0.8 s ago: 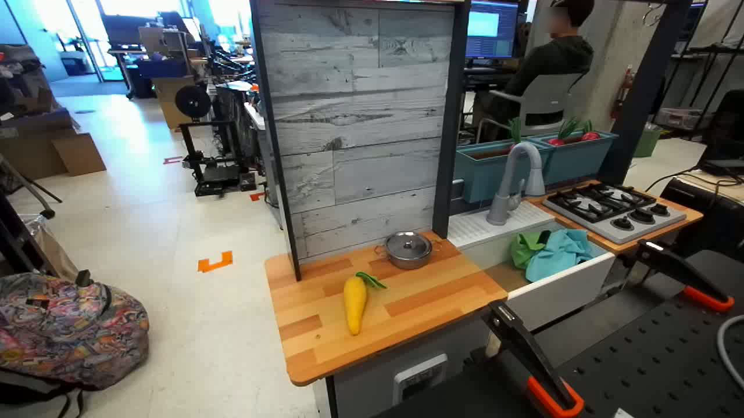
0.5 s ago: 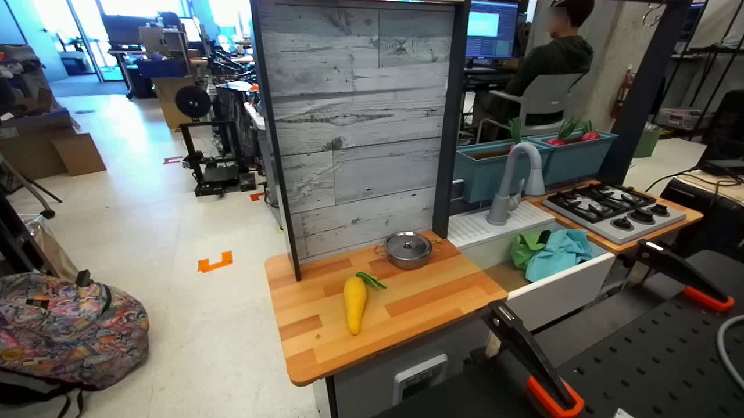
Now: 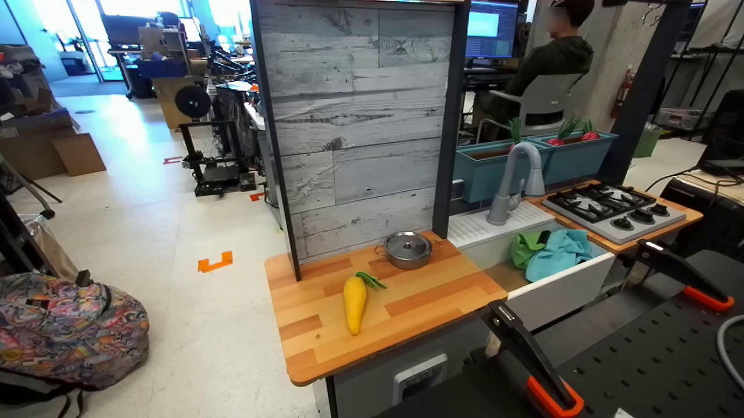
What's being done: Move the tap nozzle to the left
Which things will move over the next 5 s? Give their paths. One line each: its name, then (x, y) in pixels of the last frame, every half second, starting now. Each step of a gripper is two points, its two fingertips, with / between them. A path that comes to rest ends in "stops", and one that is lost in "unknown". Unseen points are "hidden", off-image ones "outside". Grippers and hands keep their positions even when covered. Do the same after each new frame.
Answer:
gray toy faucet: (517, 178) (517, 178) (517, 178) (517, 178) (517, 178) (516, 178) (513, 178) (509, 179) (506, 178) stops
black robot gripper: outside (557, 67)/(602, 78) (541, 115)/(583, 119) (529, 159)/(567, 158) (524, 173)/(561, 172) (525, 178)/(544, 178) (519, 178)/(536, 179) (513, 178)/(528, 179) (494, 169)/(516, 177) (472, 159)/(502, 175) (449, 149)/(489, 173)

